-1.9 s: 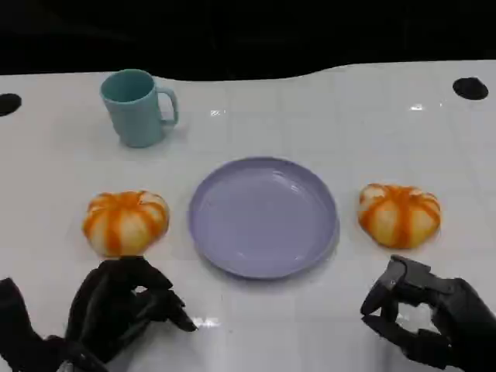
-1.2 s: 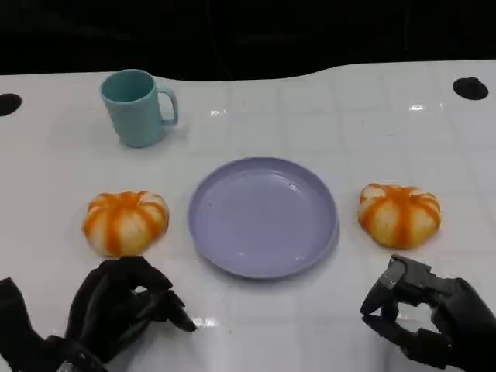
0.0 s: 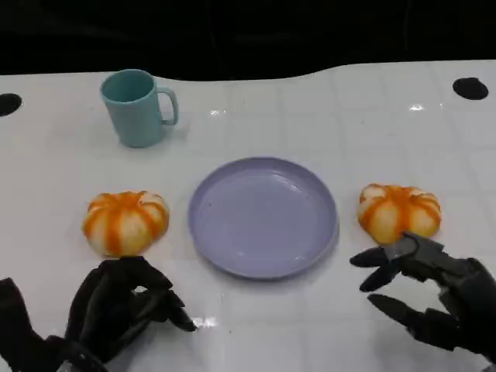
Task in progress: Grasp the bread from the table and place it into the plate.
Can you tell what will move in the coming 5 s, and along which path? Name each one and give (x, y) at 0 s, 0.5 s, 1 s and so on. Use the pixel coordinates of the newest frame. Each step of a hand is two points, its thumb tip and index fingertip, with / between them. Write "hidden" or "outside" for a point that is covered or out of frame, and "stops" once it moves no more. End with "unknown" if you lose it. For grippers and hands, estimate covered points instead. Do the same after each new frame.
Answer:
orange striped bread: (399, 215) (399, 215) (399, 215) (399, 215) (399, 215) (394, 210) (392, 207) (394, 209) (402, 209) (401, 200) (369, 177)
hand on the right: (369, 297)/(350, 260) (383, 295)/(358, 224) (391, 282)/(360, 200) (392, 269)/(353, 190) (403, 262)/(360, 194) (395, 254)/(359, 187) (387, 246)/(358, 184) (382, 243)/(358, 194) (390, 243)/(368, 199) (388, 236)/(368, 193) (358, 211)/(339, 169)

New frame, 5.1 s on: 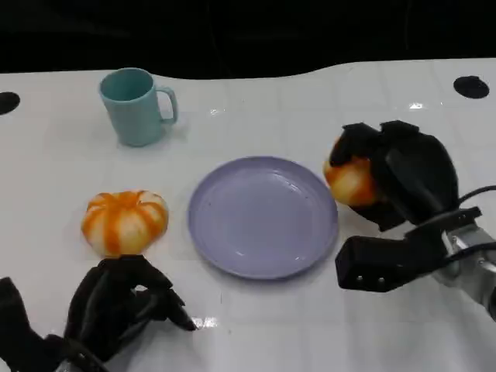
orange striped bread: (361, 171) (312, 167) (281, 188) (273, 200) (271, 215) (270, 222) stops
hand on the right: (350, 205)/(332, 164) (306, 203)/(283, 164) (279, 221)/(250, 183) (272, 232)/(238, 181) (259, 226)/(235, 161) (268, 227)/(243, 154) (297, 245)/(278, 188) (332, 273)/(324, 244) (354, 291)/(355, 281) (359, 297)/(361, 289) (363, 303)/(366, 297)

